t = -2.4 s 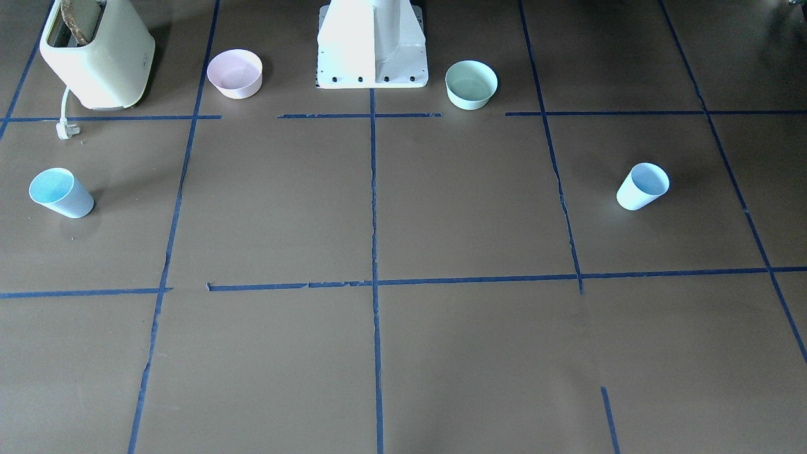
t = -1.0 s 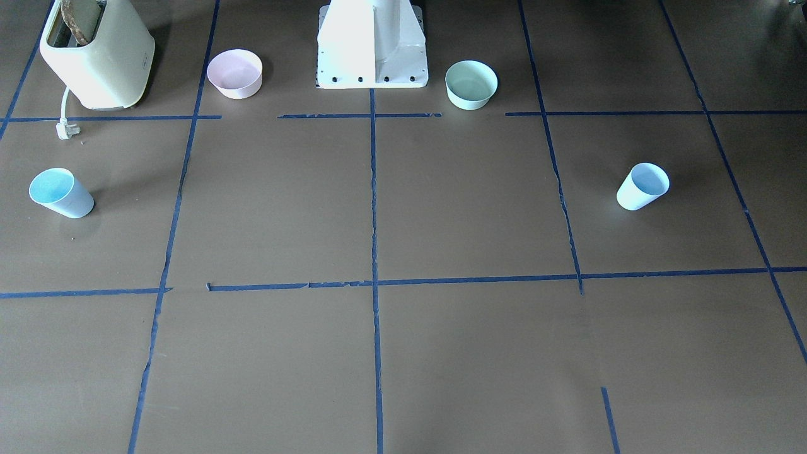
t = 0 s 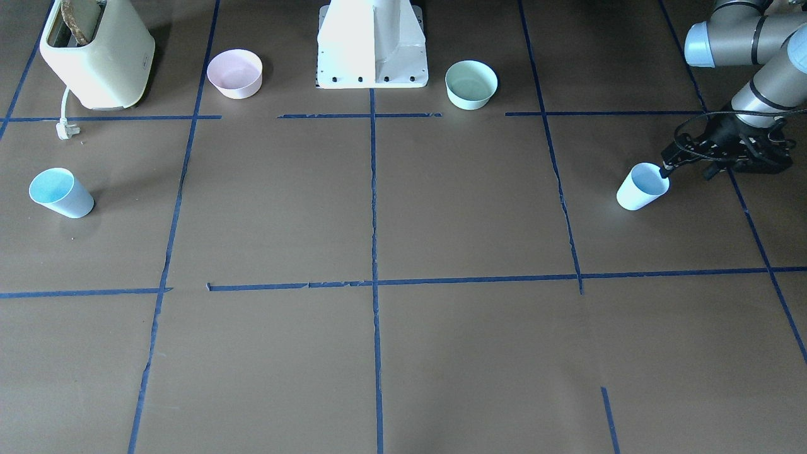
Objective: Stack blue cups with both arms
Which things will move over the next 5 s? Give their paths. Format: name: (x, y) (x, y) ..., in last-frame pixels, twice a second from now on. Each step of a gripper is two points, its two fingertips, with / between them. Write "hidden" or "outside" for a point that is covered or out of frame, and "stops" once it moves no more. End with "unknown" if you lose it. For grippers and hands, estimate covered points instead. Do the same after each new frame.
pale blue cup: (642, 185) (642, 184) (642, 182) (599, 183) (511, 185) (424, 188) (397, 192) (375, 194) stops
robot's left gripper: (694, 175)/(655, 172) (676, 175)/(638, 176) (660, 178)/(637, 180) (636, 182)/(634, 182) (566, 196)/(564, 196) (443, 186)/(441, 186) (389, 189)/(387, 189) (401, 188)/(373, 187) (486, 185)/(439, 180) (689, 192)/(637, 179) outside

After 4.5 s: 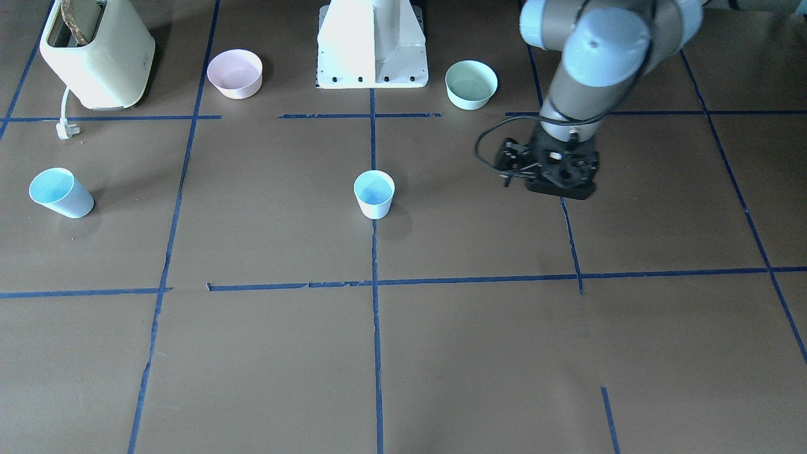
blue cup: (61, 193) (61, 193) (61, 193) (61, 193) (61, 193) (61, 193) (112, 191) (185, 188) (257, 183) (329, 168) (366, 168)
robot's left gripper: (669, 194)/(617, 181) outside/(804, 132) outside outside outside outside outside outside outside stops
robot's right gripper: outside outside outside (30, 182)/outside (50, 189)/(2, 191) (54, 203)/(30, 205) (57, 197)/(55, 198) (125, 197)/(123, 197) (251, 182)/(249, 181) (340, 159)/(338, 159) (359, 164)/(357, 164)

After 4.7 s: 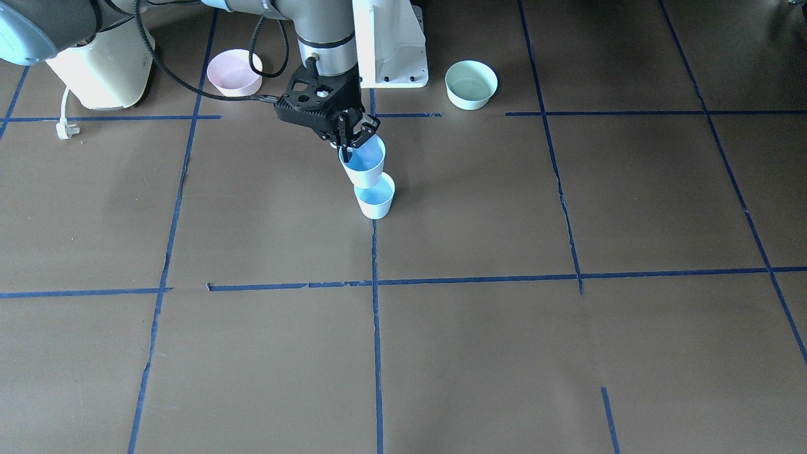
blue cup: (363, 161) (368, 174) (372, 186) stops
robot's right gripper: (355, 161)/(353, 160) (359, 165)/(356, 164) (370, 169)/(332, 160) (272, 196)/(219, 192) (57, 196)/outside outside outside stops

